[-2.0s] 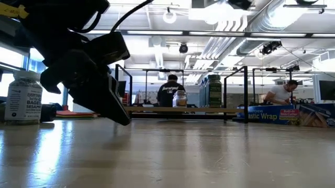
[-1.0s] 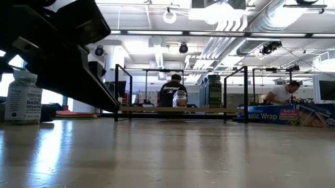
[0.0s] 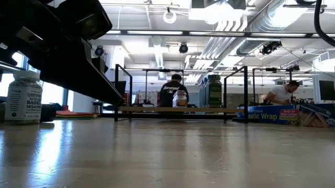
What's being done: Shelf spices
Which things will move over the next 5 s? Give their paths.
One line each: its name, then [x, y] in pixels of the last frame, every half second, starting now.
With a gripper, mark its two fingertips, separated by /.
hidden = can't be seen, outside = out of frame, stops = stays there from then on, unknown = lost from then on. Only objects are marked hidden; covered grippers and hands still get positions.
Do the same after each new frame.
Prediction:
small corked glass spice jar: hidden hidden hidden hidden [210, 113] [183, 110] [182, 110] [181, 109] [179, 100] [180, 88] [182, 93]
robot's left gripper: [122, 103]/[119, 102] [122, 103]/[119, 102] [122, 103]/[119, 102] [105, 100]/[100, 99] [49, 80]/[41, 79] [50, 77]/[42, 76] [46, 77]/[38, 76] [45, 72]/[36, 71] [45, 72]/[36, 71] [48, 71]/[39, 69] [48, 71]/[40, 69]
robot's right gripper: outside outside outside outside [215, 119]/[196, 117] [191, 116]/[175, 111] [194, 101]/[188, 97] [178, 120]/[188, 116] [168, 96]/[174, 96] [175, 91]/[180, 90] [176, 93]/[182, 92]

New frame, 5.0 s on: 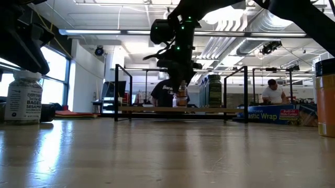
white-lidded bagel seasoning jar: [24, 98] [24, 98] [24, 98] [24, 98] [24, 98] [25, 97] [32, 92] [39, 87] [58, 73] [117, 36] [142, 65]
robot's left gripper: [48, 71]/[40, 69] [48, 71]/[39, 69] [47, 70]/[39, 69] [48, 60]/[38, 57] [16, 0]/outside [20, 55]/[20, 48] [25, 80]/[36, 75] [22, 90]/[33, 86] [49, 66]/[52, 58] [135, 32]/[131, 25] [141, 63]/[139, 62]
robot's right gripper: [176, 93]/[182, 92] [175, 97]/[182, 95] [174, 97]/[182, 96] [173, 78]/[180, 76] [159, 24]/[169, 25] outside outside outside outside outside outside

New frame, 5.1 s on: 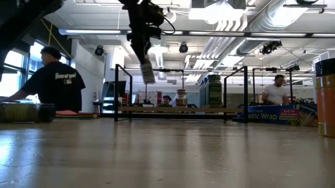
white-lidded bagel seasoning jar: [147, 70] [145, 78] [142, 86] [140, 94] stops
robot's left gripper: [144, 64]/[142, 63] [138, 83]/[135, 83] [138, 88]/[133, 88] [139, 87]/[134, 88] [141, 85]/[136, 86] [140, 66]/[139, 68] [148, 29]/[151, 27] outside outside outside outside

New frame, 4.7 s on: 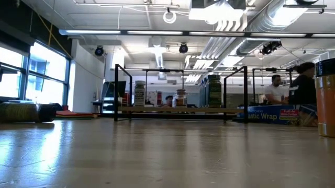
white-lidded bagel seasoning jar: hidden hidden [301, 53] [204, 89] [172, 97] [165, 98] [161, 99] [161, 99] [161, 99] [144, 99] [127, 99]
robot's left gripper: outside outside [92, 18]/[89, 15] [105, 37]/[95, 25] [103, 58]/[93, 53] [109, 75]/[98, 73] [98, 80]/[84, 81] [86, 75]/[72, 77] [79, 82]/[64, 79] [94, 76]/[85, 70] [103, 62]/[101, 55]
robot's right gripper: outside outside [279, 16]/[280, 37] [201, 63]/[213, 72] [168, 75]/[182, 86] [159, 70]/[175, 83] [158, 40]/[169, 55] [164, 39]/[158, 48] [170, 62]/[154, 66] [167, 76]/[155, 78] [126, 71]/[128, 75]

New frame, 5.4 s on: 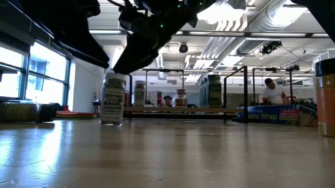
white-lidded bagel seasoning jar: [113, 99] [111, 99] [108, 100] [121, 86] [142, 73] [138, 93] stops
robot's left gripper: [109, 66]/[109, 61] [111, 77]/[114, 73] [113, 88]/[118, 86] [130, 63]/[130, 60] [147, 66]/[146, 66] [144, 80]/[143, 82] [144, 79]/[143, 81] [143, 78]/[142, 81] [144, 76]/[144, 78] [152, 52]/[154, 50] [162, 57]/[163, 55]
robot's right gripper: [115, 71]/[119, 75] [164, 72]/[164, 74] [194, 71]/[195, 65] [247, 67]/[246, 55] [262, 88]/[266, 82] [255, 84]/[259, 80] [253, 84]/[258, 81] [252, 84]/[257, 81] [252, 84]/[257, 81] [286, 32]/[277, 41] outside

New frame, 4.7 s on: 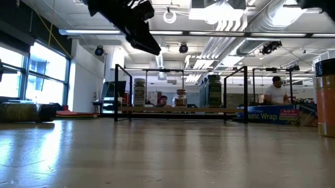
white-lidded bagel seasoning jar: hidden hidden hidden hidden [185, 95] [161, 99] [130, 100] [144, 100] [144, 100] [151, 100] [151, 100]
robot's left gripper: [158, 54]/[160, 51] [160, 62]/[160, 60] [160, 63]/[160, 62] [161, 61]/[161, 60] [160, 74]/[159, 72] [116, 107]/[113, 106] [119, 103]/[117, 101] [114, 95]/[109, 87] [131, 109]/[129, 108] [127, 99]/[122, 95] [143, 69]/[137, 67]
robot's right gripper: outside outside outside outside/[334, 80] [233, 78]/[229, 81] [177, 98]/[168, 95] [171, 77]/[160, 71] [198, 88]/[199, 85] [149, 105]/[164, 107] [174, 116]/[185, 111] [210, 115]/[217, 109]

